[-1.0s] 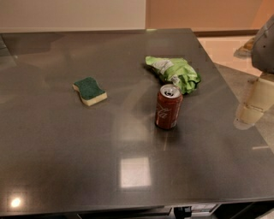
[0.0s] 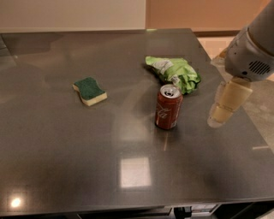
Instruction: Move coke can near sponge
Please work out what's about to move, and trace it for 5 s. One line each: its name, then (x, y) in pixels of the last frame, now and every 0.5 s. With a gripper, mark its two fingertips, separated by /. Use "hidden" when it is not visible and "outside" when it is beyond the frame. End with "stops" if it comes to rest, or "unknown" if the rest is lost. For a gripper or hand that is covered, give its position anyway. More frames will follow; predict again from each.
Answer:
red coke can: (168, 107) (168, 107) (168, 107) (168, 107) (168, 107) (166, 105) (162, 100) (147, 91) (131, 86) (119, 88) (113, 89)
robot gripper: (213, 124)/(213, 63) (197, 124)/(198, 66) (181, 124)/(184, 69) (174, 126)/(177, 72) (169, 119)/(171, 80) (164, 111)/(166, 86) (159, 104)/(162, 80) (144, 95)/(147, 72) (128, 91)/(132, 68) (115, 92)/(119, 69) (109, 93)/(113, 70)

